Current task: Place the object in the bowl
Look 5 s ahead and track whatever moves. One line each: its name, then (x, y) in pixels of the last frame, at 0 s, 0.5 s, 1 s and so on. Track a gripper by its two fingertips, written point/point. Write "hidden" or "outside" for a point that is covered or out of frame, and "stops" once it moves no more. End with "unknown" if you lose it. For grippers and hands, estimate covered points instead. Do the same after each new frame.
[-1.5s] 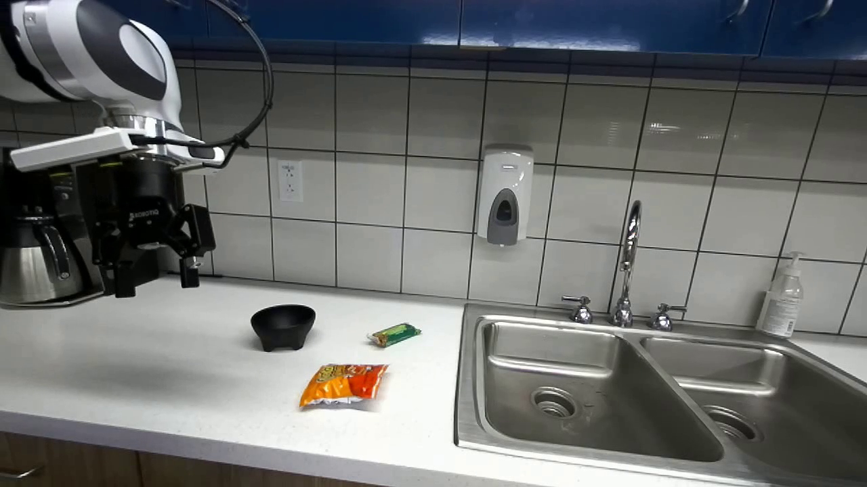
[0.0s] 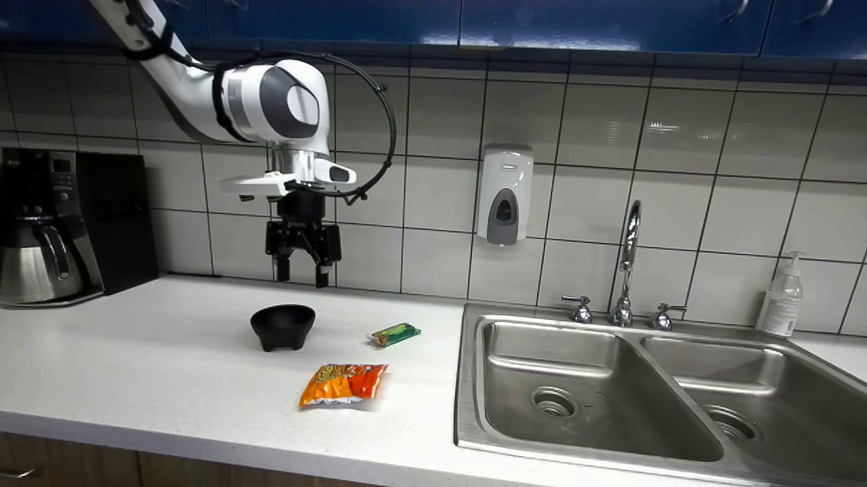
green granola bar: (394, 334) (394, 334) (394, 334) (394, 334) (394, 334) (394, 334) (394, 334) (394, 334) (390, 331) (387, 321) (369, 309)
gripper: (321, 288)/(283, 282) (353, 292)/(319, 286) (376, 303)/(344, 297) (393, 317)/(361, 311) (402, 326)/(371, 317) (403, 333)/(372, 324) (405, 339)/(374, 330) (404, 341)/(379, 333) (399, 340)/(385, 336) (399, 328)/(385, 324) (380, 318)/(366, 313)

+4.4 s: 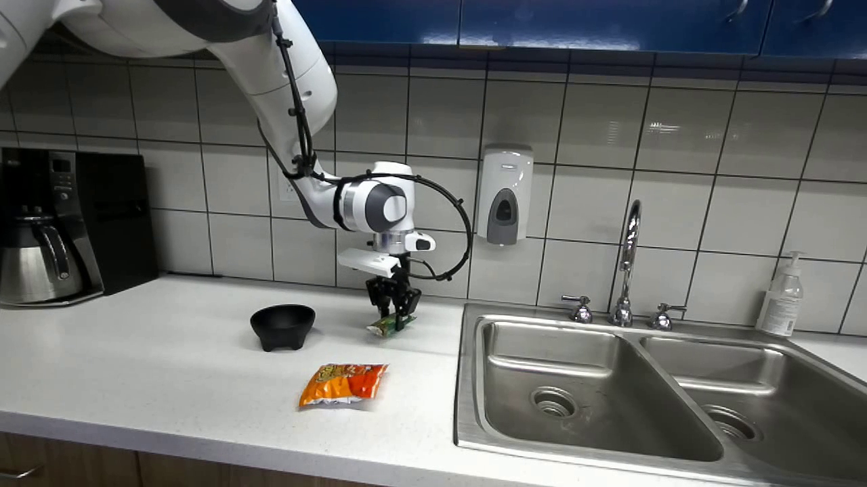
green granola bar: (390, 323) (375, 311) (338, 304) (309, 295) (295, 289) (295, 294) (295, 307) stops
gripper: (400, 331)/(386, 327) (386, 319)/(372, 315) (349, 313)/(334, 309) (321, 300)/(304, 297) (308, 293)/(293, 290) (310, 298)/(295, 296) (307, 310)/(291, 308) (310, 308)/(285, 306) (314, 302)/(278, 299) (304, 296)/(265, 292) (288, 300)/(246, 295)

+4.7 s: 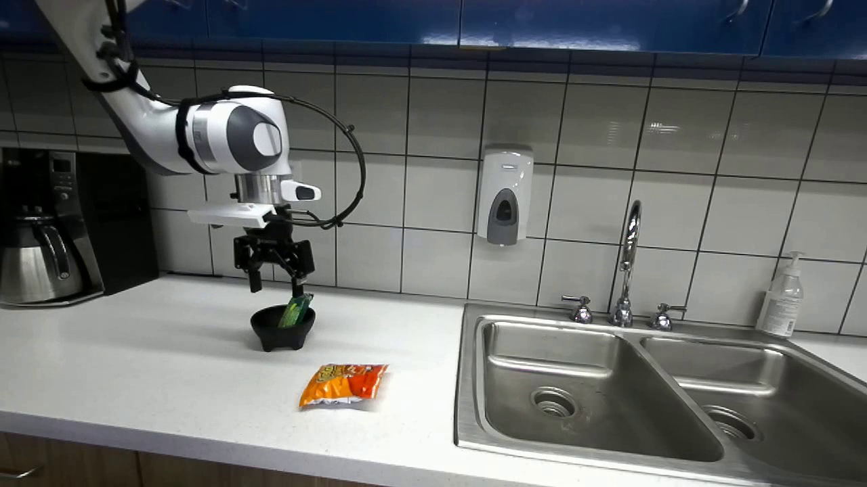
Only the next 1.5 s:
gripper: (298, 296)/(258, 292) (278, 304)/(234, 299) (269, 300)/(224, 294) (269, 301)/(223, 296)

